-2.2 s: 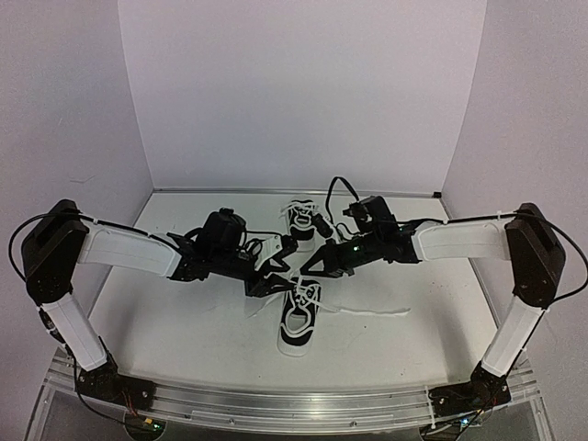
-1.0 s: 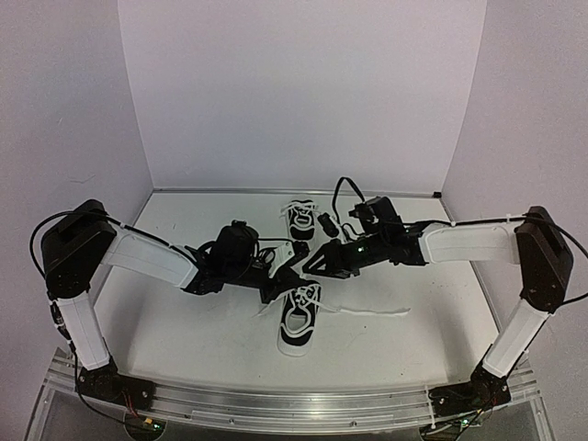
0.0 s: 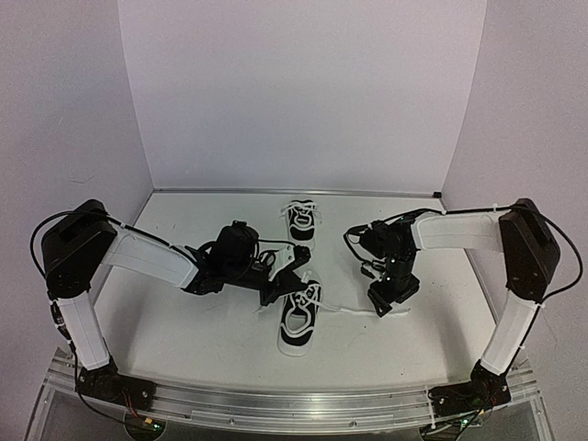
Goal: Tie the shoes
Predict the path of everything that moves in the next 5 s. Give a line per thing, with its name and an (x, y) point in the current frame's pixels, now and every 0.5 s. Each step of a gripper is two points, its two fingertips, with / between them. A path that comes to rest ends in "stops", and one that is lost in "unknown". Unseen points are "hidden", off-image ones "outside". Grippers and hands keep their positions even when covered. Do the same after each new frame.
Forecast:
white shoelace: (315, 301) (315, 302) (308, 276) (294, 290) (285, 295) stops
left gripper: (308, 287)/(307, 285) (310, 287)/(309, 285) (304, 294)/(303, 292) (304, 295)/(303, 293) (304, 295)/(303, 293) (306, 293)/(305, 291) (306, 292)/(305, 290) (306, 298)/(301, 292) (277, 285)/(270, 282) (249, 292)/(243, 290) (251, 308)/(247, 306)
right gripper: (382, 316)/(378, 313) (389, 317)/(386, 315) (329, 220)/(327, 217) (258, 263)/(256, 258) (300, 273)/(296, 267) (303, 283)/(301, 278) (302, 288)/(300, 285) stops

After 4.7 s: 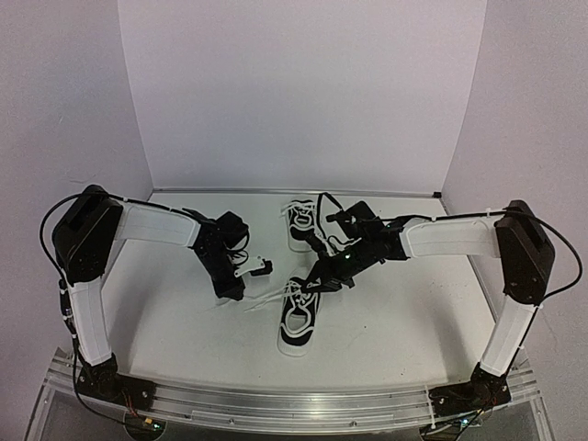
white shoelace: (280, 297) (285, 301) (289, 306) (296, 308) stops
left gripper: (241, 300)/(235, 298) (261, 315)/(257, 313) (281, 331)/(279, 329) (331, 358)/(329, 356) (340, 374)/(337, 367) (323, 340)/(316, 315) (278, 279)/(270, 260) (265, 264)/(259, 261) (275, 276)/(272, 271) (287, 297)/(287, 292) (288, 299)/(288, 294)
right gripper: (301, 291)/(300, 289) (301, 288)/(300, 285) (301, 285)/(300, 281) (301, 285)/(300, 281) (300, 285)/(299, 281) (298, 282)/(297, 279) (284, 287)/(282, 283) (276, 281)/(274, 277) (287, 272)/(286, 268) (298, 287)/(297, 284) (298, 290)/(297, 286)

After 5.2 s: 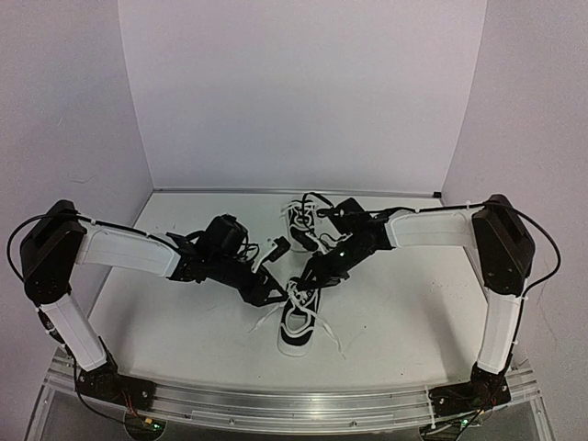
left gripper: (288, 299)/(288, 295) (287, 301)/(287, 296) (284, 295)/(284, 290) (279, 288)/(279, 285) (273, 283)/(271, 277) (268, 272)/(260, 254) (294, 293)/(292, 282) (302, 301)/(302, 293) stops

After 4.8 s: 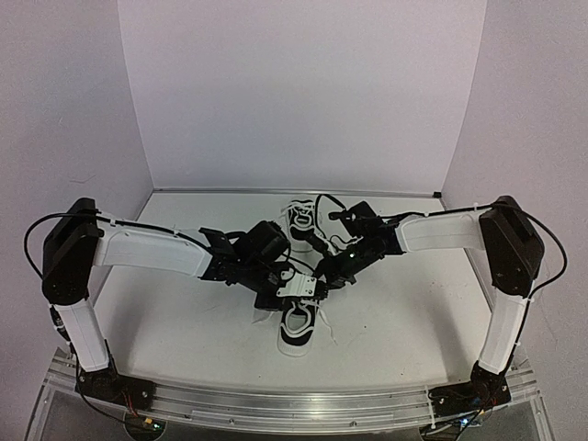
left gripper: (305, 302)/(305, 298) (304, 293)/(304, 289) (303, 297)/(302, 294) (303, 293)/(302, 291) (305, 293)/(304, 290) (307, 291)/(306, 289) (307, 291)/(306, 289) (307, 291)/(306, 289) (307, 292)/(305, 288) (305, 293)/(303, 288) (302, 293)/(297, 280)
right gripper: (306, 292)/(305, 289) (308, 291)/(307, 288) (308, 290)/(307, 287) (309, 289)/(308, 286) (312, 288)/(309, 284) (328, 275)/(322, 270) (317, 293)/(315, 289) (313, 295)/(311, 290) (312, 297)/(310, 292) stops

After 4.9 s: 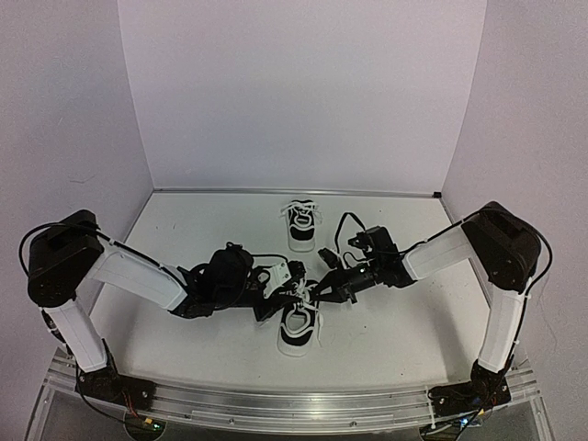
left gripper: (302, 300)/(297, 285) (303, 275)/(299, 268) (306, 267)/(304, 263) (306, 268)/(304, 265) (293, 267)/(292, 265) (278, 272)/(277, 269) (271, 276)/(271, 273) (269, 274)/(268, 271) (267, 276)/(266, 273) (265, 278)/(263, 273) (266, 289)/(264, 285)
right gripper: (312, 299)/(311, 295) (307, 299)/(306, 296) (305, 299)/(305, 297) (309, 300)/(308, 297) (319, 296)/(318, 293) (332, 302)/(331, 300) (337, 307)/(336, 304) (340, 305)/(339, 302) (341, 305)/(339, 301) (340, 304)/(338, 299) (328, 300)/(326, 296)

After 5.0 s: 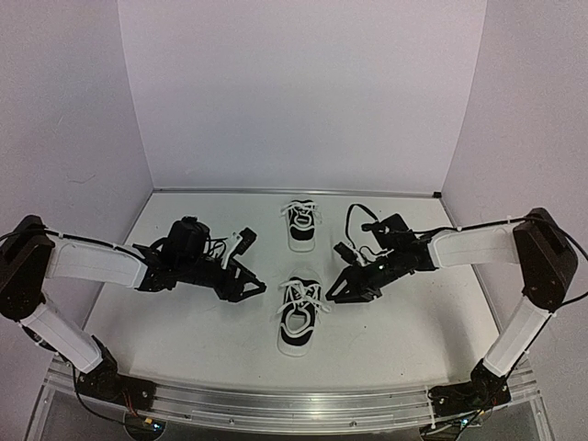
left gripper: (266, 289)/(264, 285) (268, 297)/(266, 293) (268, 300)/(266, 295) (266, 301)/(265, 296) (266, 307)/(264, 302) (270, 313)/(268, 308) (288, 316)/(286, 309) (305, 319)/(303, 309) (310, 313)/(307, 303) (287, 279)/(285, 273) (273, 262)/(271, 258)
right gripper: (328, 300)/(326, 296) (317, 309)/(315, 304) (309, 304)/(307, 299) (309, 306)/(306, 301) (294, 296)/(290, 291) (284, 286)/(281, 281) (308, 290)/(303, 284) (332, 294)/(325, 287) (343, 300)/(335, 293) (329, 310)/(324, 304) (318, 314)/(316, 310)

